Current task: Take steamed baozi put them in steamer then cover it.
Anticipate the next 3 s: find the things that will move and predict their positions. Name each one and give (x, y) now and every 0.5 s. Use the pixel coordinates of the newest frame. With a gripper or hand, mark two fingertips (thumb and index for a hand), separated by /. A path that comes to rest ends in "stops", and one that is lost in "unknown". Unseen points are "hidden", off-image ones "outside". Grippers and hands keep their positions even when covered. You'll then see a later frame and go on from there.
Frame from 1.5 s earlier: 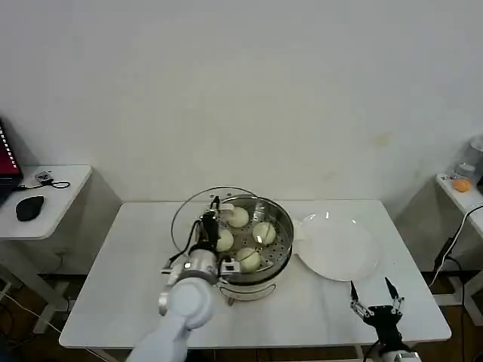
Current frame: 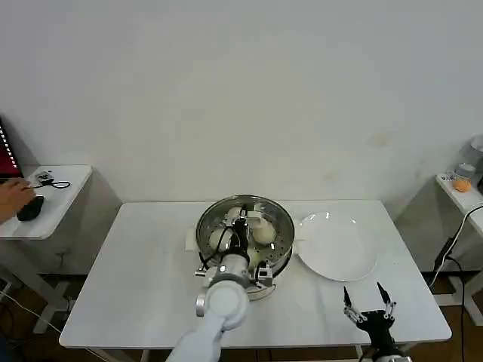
human hand: (11, 182)/(27, 181) (8, 196)/(30, 184) (11, 196)/(33, 189) (16, 198)/(41, 192) (16, 198)/(41, 192) (15, 198)/(40, 191) (14, 198)/(35, 191)
robot's left gripper: (251, 208)/(251, 208) (250, 199)/(251, 218) (251, 200)/(252, 220) (246, 206)/(249, 226) (197, 214)/(218, 232) (129, 254)/(161, 260) (109, 274)/(142, 274)
robot's right gripper: (348, 284)/(376, 281) (346, 285)/(375, 282) (345, 285)/(373, 282) (342, 287)/(371, 283) (335, 291)/(363, 287) (332, 300)/(360, 294) (325, 306)/(353, 300)

